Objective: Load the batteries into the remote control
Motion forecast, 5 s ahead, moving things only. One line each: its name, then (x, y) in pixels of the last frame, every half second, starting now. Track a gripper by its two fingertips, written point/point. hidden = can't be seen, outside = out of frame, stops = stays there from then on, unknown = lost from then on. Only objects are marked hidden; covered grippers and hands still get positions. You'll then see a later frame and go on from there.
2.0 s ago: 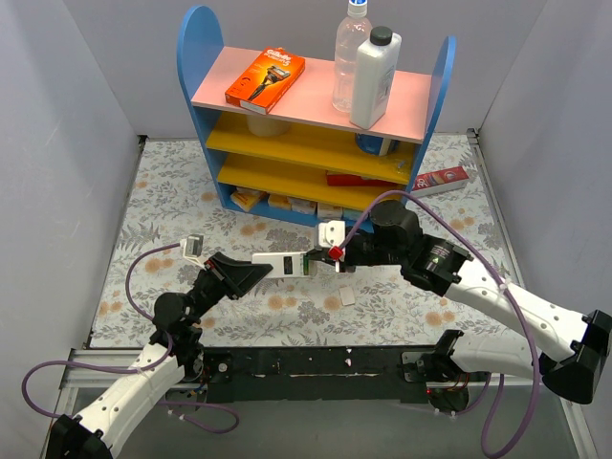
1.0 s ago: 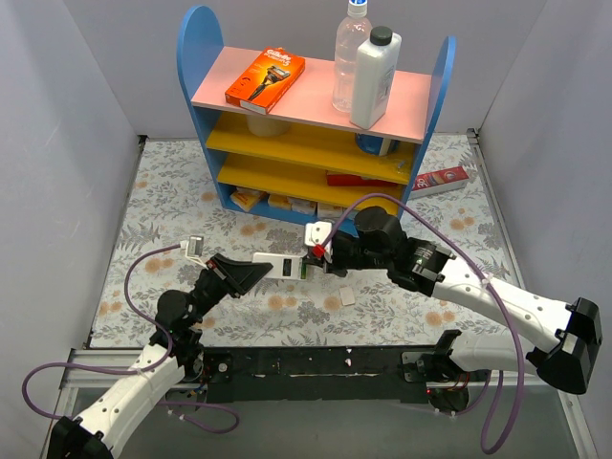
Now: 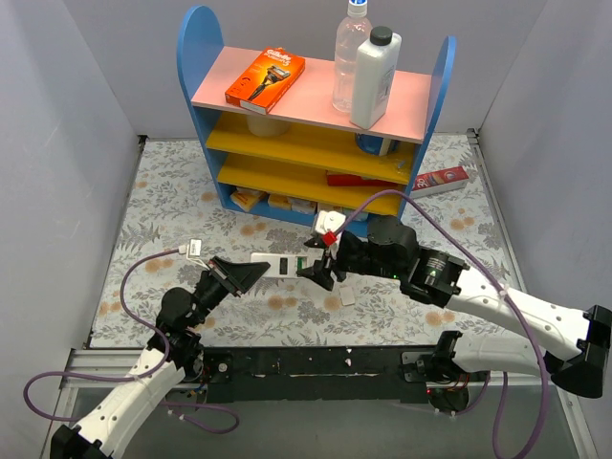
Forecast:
white remote control: (279, 266) (274, 268) (266, 274) (266, 275) (266, 275) (266, 275) (267, 275) (268, 272) (269, 269) (270, 265) (277, 257)
green battery: (299, 266) (293, 269) (284, 274) (283, 276) (283, 275) (284, 275) (284, 275) (286, 272) (288, 269) (290, 265) (296, 257)
robot's left gripper: (267, 262)/(268, 262) (261, 265)/(262, 264) (253, 273)/(255, 271) (253, 274)/(255, 272) (253, 274)/(256, 272) (254, 273)/(256, 271) (254, 273)/(256, 271) (254, 273)/(256, 272) (256, 272)/(258, 271) (257, 264)/(259, 263) (265, 255)/(267, 254)
robot's right gripper: (296, 271)/(304, 245) (313, 243)/(337, 226) (319, 248)/(340, 244) (325, 248)/(338, 248) (322, 246)/(335, 246) (312, 230)/(330, 232) (312, 234)/(324, 235) (323, 239)/(327, 239) (330, 244)/(332, 244) (325, 244)/(327, 244) (318, 251)/(320, 251)

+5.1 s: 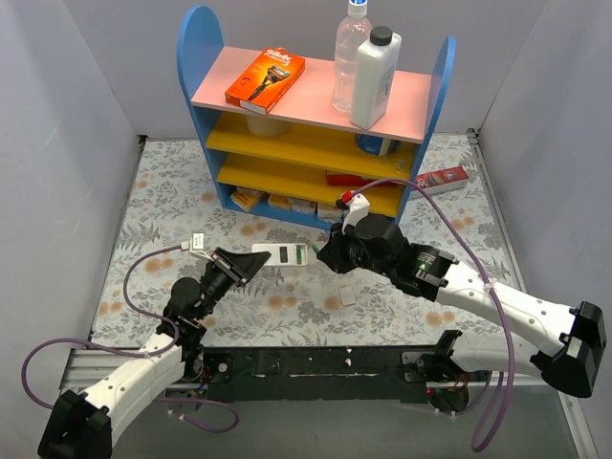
white remote control: (279, 254) (278, 251) (278, 251) (278, 252) (279, 255) (281, 260) (283, 263) stops
green battery: (298, 255) (298, 251) (298, 251) (298, 252) (300, 255) (302, 260) (303, 265) stops
green battery: (317, 251) (310, 256) (306, 257) (304, 256) (305, 258) (307, 264) (308, 269) stops
robot's right gripper: (319, 254)/(320, 253) (311, 263)/(313, 262) (307, 265)/(309, 265) (308, 261)/(308, 261) (311, 257)/(311, 257) (313, 265)/(319, 254) (308, 279)/(310, 266) (308, 281)/(309, 271) (308, 280)/(309, 272) (309, 276)/(310, 270) (308, 280)/(311, 266)

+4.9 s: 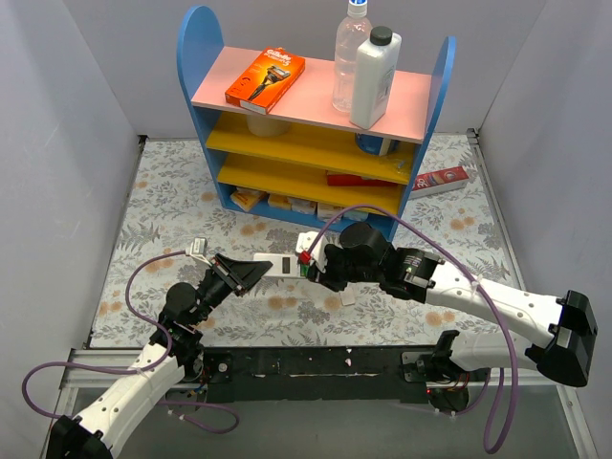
green battery: (306, 271) (307, 270) (306, 269) (305, 268) (304, 266) (302, 263) (299, 260) (298, 260) (298, 262) stops
robot's right gripper: (308, 278)/(311, 267) (307, 282)/(311, 267) (306, 276)/(308, 267) (307, 273)/(308, 269) (307, 270)/(307, 270) (303, 268)/(303, 268) (300, 267)/(300, 267) (299, 266)/(299, 266) (298, 265)/(298, 265) (295, 268)/(297, 268) (299, 265)/(303, 263)

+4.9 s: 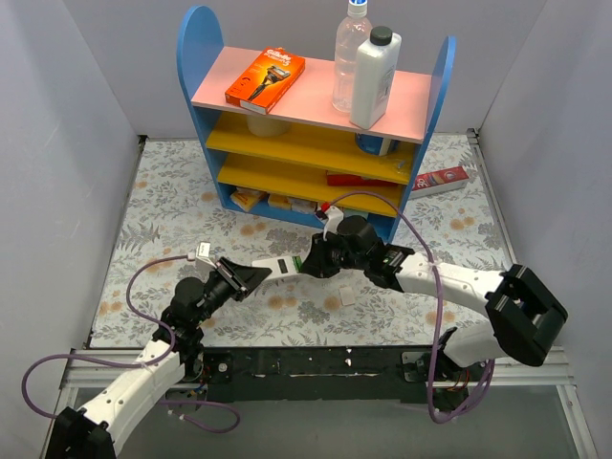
white remote control: (279, 267) (285, 268) (285, 267) (285, 266) (286, 266) (287, 267) (290, 272) (293, 274) (293, 275) (291, 291) (294, 298)
green battery: (295, 264) (304, 266) (305, 265) (306, 264) (307, 264) (308, 266) (311, 272) (312, 274) (313, 275) (309, 292) (311, 300)
green battery: (299, 263) (308, 266) (310, 264) (311, 263) (311, 263) (312, 265) (315, 271) (317, 274) (317, 275) (313, 293) (315, 300)
robot's left gripper: (270, 272)/(271, 269) (274, 271)/(275, 269) (274, 269)/(274, 268) (274, 268)/(274, 267) (275, 269)/(275, 268) (275, 269)/(275, 268) (279, 274)/(280, 273) (280, 276)/(280, 275) (281, 276)/(281, 275) (281, 289)/(282, 287) (283, 297)/(285, 294)
robot's right gripper: (299, 268)/(302, 267) (303, 258)/(311, 253) (314, 267)/(326, 259) (313, 267)/(321, 260) (310, 268)/(314, 262) (311, 265)/(313, 262) (311, 266)/(316, 259) (312, 265)/(315, 261) (312, 265)/(316, 261) (332, 263)/(349, 252) (345, 277)/(363, 265)

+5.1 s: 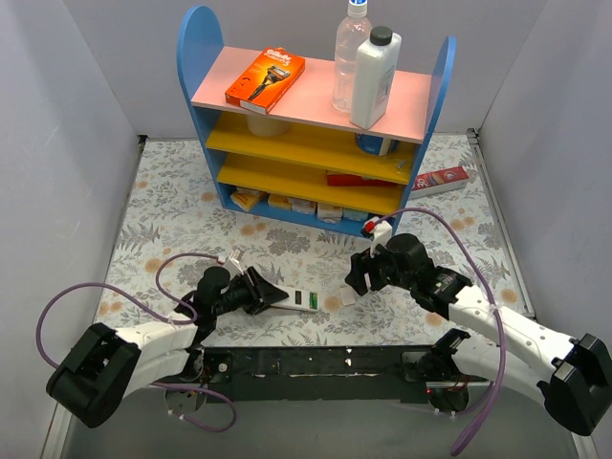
robot's left gripper: (282, 299)/(287, 294) (270, 303)/(288, 290) (254, 302)/(277, 288) (263, 302)/(286, 291) (224, 248)/(247, 242) (188, 248)/(214, 241) stops
robot's right gripper: (346, 278)/(364, 266) (346, 282)/(363, 267) (343, 294)/(356, 270) (348, 299)/(355, 271) (352, 305)/(355, 275) (350, 307)/(349, 277) (350, 309)/(348, 284) (346, 302)/(345, 286) (344, 304)/(343, 287) (323, 303)/(322, 286) (310, 304)/(309, 287)

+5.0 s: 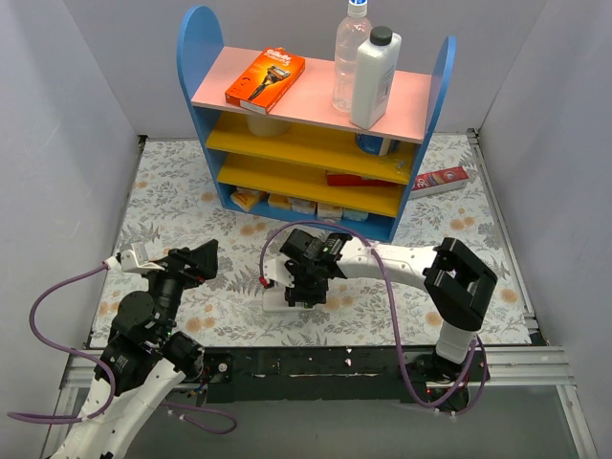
robot's left gripper: (186, 247)/(214, 239) (187, 247)/(215, 239) (187, 247)/(215, 239) (187, 247)/(215, 239) (187, 247)/(215, 239) (187, 247)/(215, 239) (187, 247)/(215, 239) (187, 247)/(215, 239) (187, 247)/(215, 239) (187, 247)/(215, 239) (206, 250)/(233, 242)
robot's right gripper: (310, 303)/(309, 287) (309, 307)/(308, 291) (308, 308)/(308, 292) (308, 308)/(309, 291) (309, 306)/(309, 290) (309, 306)/(310, 290) (309, 306)/(309, 290) (309, 306)/(308, 290) (309, 307)/(308, 289) (308, 309)/(306, 287) (307, 294)/(316, 270)

